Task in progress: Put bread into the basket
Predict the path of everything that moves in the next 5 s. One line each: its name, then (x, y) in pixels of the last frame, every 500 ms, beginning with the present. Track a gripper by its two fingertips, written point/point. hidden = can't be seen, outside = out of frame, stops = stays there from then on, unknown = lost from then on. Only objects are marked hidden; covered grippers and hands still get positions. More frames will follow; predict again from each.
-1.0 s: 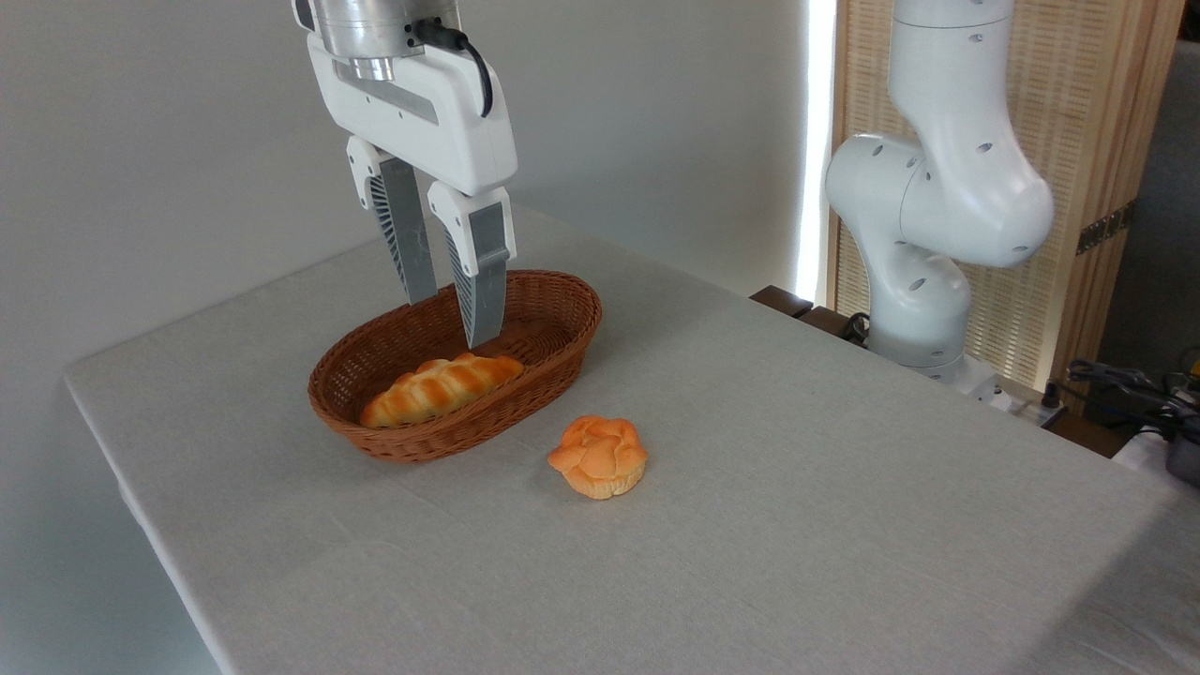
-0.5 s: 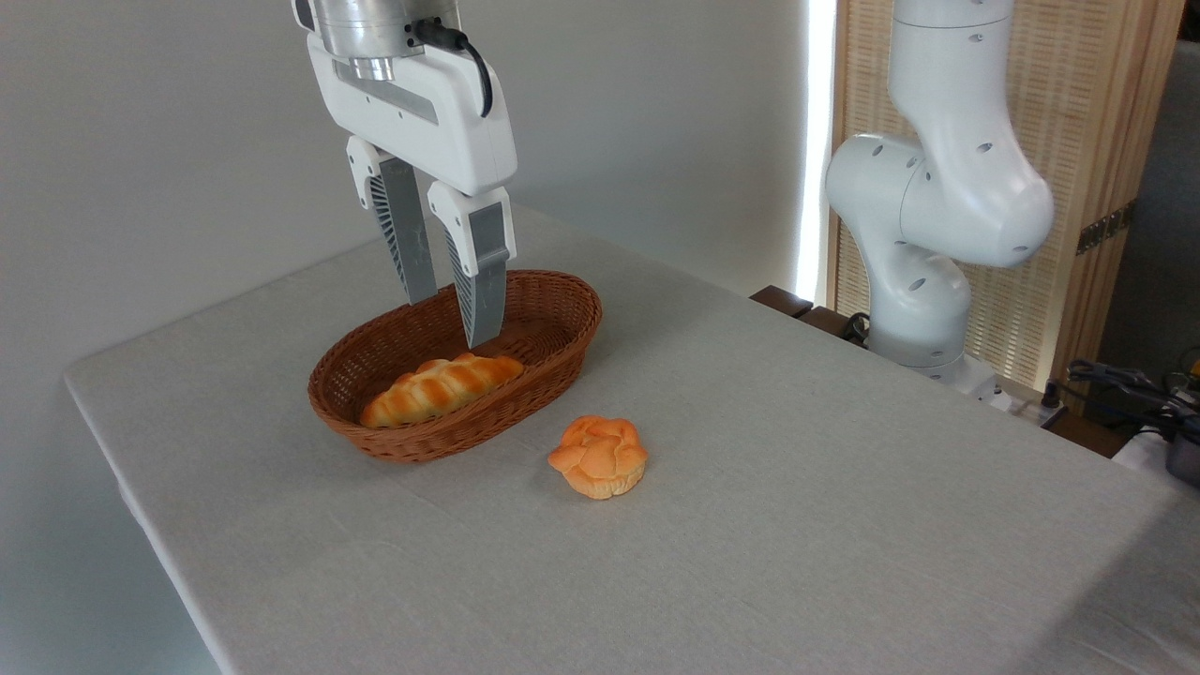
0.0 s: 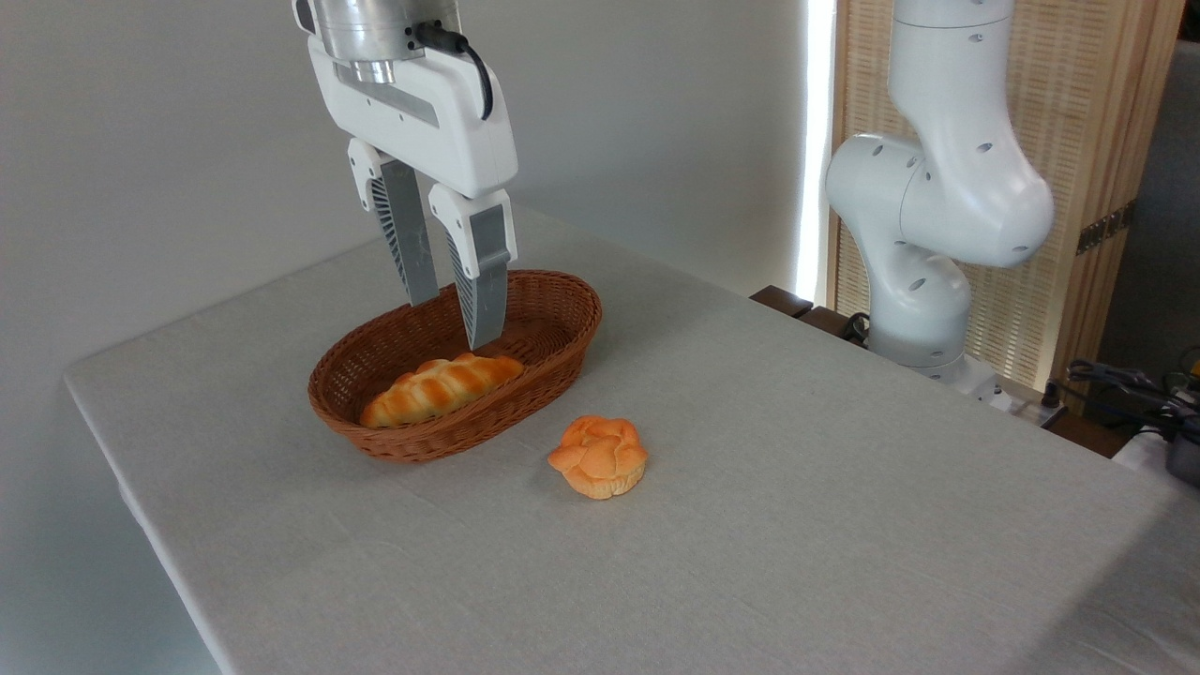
round orange bread bun: (600, 458) (600, 458) (600, 458) (600, 458) (600, 458) (600, 458) (600, 458) (600, 459) (598, 459) (559, 398) (498, 312)
robot gripper: (426, 302)/(484, 345) (480, 332)/(537, 375) (545, 366)/(597, 409) (566, 394)/(616, 436) (576, 419)/(625, 461) (579, 433)/(627, 475) (582, 437)/(623, 477) (586, 443)/(618, 473) (590, 447)/(615, 469) (552, 385)/(574, 404) (489, 299)/(512, 318)

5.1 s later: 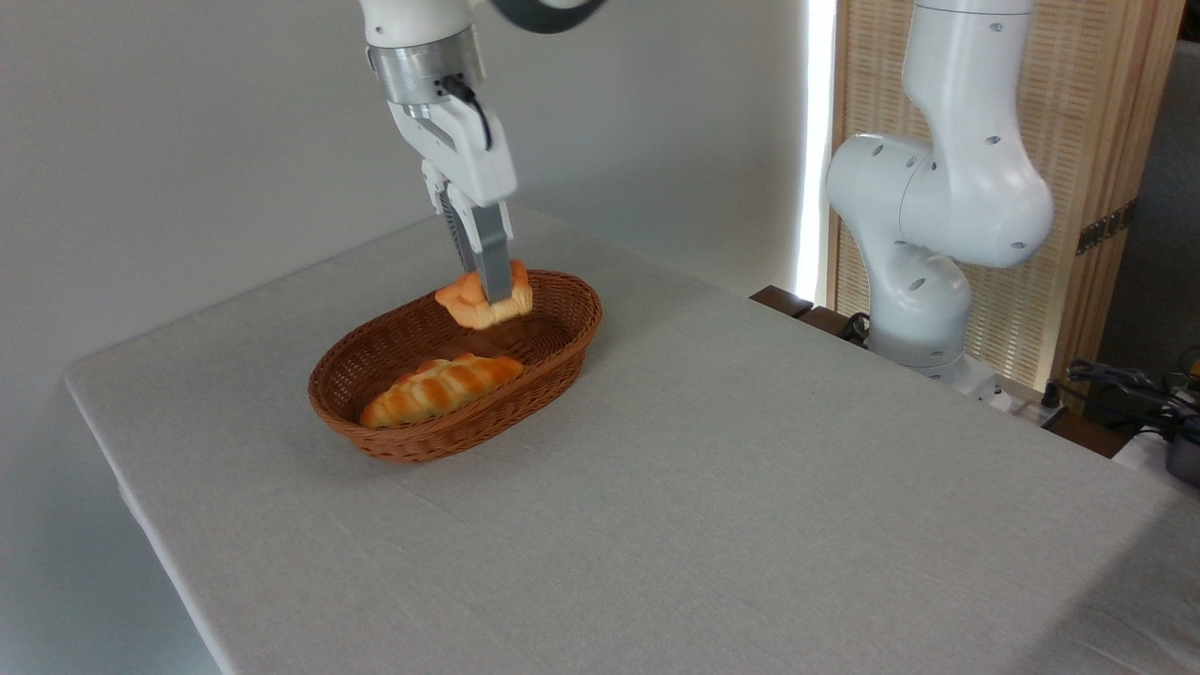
round orange bread bun: (486, 294) (503, 301) (506, 308) (515, 330) (521, 343) stops
robot gripper: (476, 281)/(499, 300) (495, 294)/(514, 311) (500, 301)/(519, 318) (496, 297)/(522, 322) (459, 280)/(495, 315) (415, 262)/(461, 303) (430, 269)/(481, 312) (444, 276)/(502, 320) (457, 283)/(519, 327) stops

